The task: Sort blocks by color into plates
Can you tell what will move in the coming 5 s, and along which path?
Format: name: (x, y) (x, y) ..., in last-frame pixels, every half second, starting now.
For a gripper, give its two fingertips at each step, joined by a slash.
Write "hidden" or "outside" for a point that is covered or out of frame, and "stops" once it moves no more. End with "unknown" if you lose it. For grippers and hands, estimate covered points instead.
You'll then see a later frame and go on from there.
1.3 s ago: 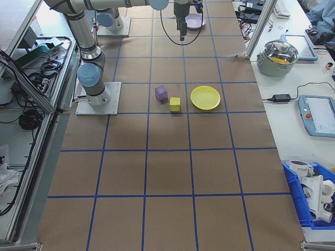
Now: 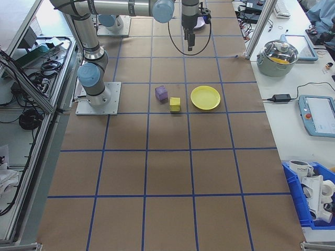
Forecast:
yellow block: (175, 105) (175, 105) (175, 105) (178, 103) (187, 98) (196, 93) (202, 91) stops
left gripper: (190, 51)/(190, 46) (184, 72)/(185, 67) (178, 94)/(179, 88) (177, 107)/(178, 101) (186, 101)/(187, 96) (195, 96)/(196, 91) (201, 92)/(202, 87) (200, 91)/(203, 87) (180, 89)/(184, 85) (168, 91)/(169, 87) (163, 95)/(160, 91)

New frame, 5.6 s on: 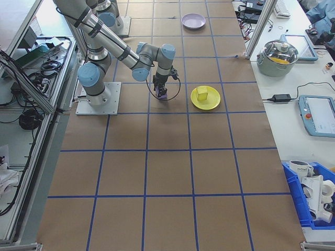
purple block: (161, 93) (165, 72) (169, 52) (170, 46) stops
left gripper: (161, 96)/(161, 91) (164, 76)/(165, 71) (167, 56)/(169, 51) (168, 48)/(170, 43) (170, 43)/(170, 39) (173, 42)/(173, 38) (176, 41)/(176, 37) (178, 38)/(178, 34) (178, 36)/(178, 32) (177, 37)/(177, 33) (175, 38)/(175, 34)

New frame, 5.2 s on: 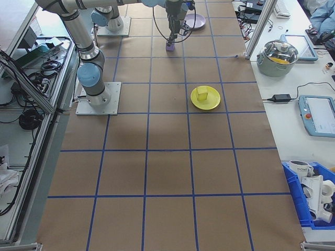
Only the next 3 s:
purple block: (170, 45) (182, 27) (193, 10) (195, 13) (197, 17) stops
right gripper: (169, 46)/(171, 43) (181, 28)/(182, 25) (192, 11)/(194, 8) (193, 11)/(195, 9) (194, 12)/(196, 9) (194, 10)/(195, 7) (192, 8)/(193, 5)

